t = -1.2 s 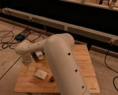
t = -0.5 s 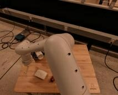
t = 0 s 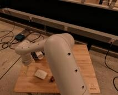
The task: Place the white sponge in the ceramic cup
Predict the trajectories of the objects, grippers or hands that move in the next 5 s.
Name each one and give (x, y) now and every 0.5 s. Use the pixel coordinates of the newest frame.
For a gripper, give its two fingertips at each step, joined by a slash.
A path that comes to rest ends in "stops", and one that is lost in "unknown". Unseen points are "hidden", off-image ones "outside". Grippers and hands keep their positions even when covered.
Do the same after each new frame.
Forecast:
white sponge: (41, 74) (41, 74) (41, 74) (41, 74) (41, 74) (41, 74) (41, 74) (42, 75) (42, 75) (43, 72) (48, 68)
robot's right gripper: (26, 74)/(33, 64) (26, 74)/(33, 64) (26, 74)/(33, 64) (30, 76)/(36, 65) (32, 81)/(38, 69) (35, 82)/(42, 71) (36, 82)/(42, 70) (36, 80)/(41, 71) (38, 76)/(39, 73) (39, 72)/(39, 72) (43, 68)/(44, 67)

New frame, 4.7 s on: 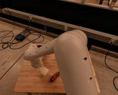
white sponge: (44, 71) (50, 67) (56, 64) (58, 63) (58, 62) (62, 62) (68, 62) (72, 63) (74, 65) (74, 68) (74, 69)
robot's right gripper: (40, 71)/(40, 70) (46, 66)/(46, 65) (51, 62)/(52, 61) (53, 61)/(54, 60) (54, 61)/(54, 60) (57, 60)/(58, 59) (64, 59)/(65, 59) (69, 59)/(70, 59) (71, 61)/(72, 60) (70, 64)/(72, 63) (67, 67)/(76, 63)

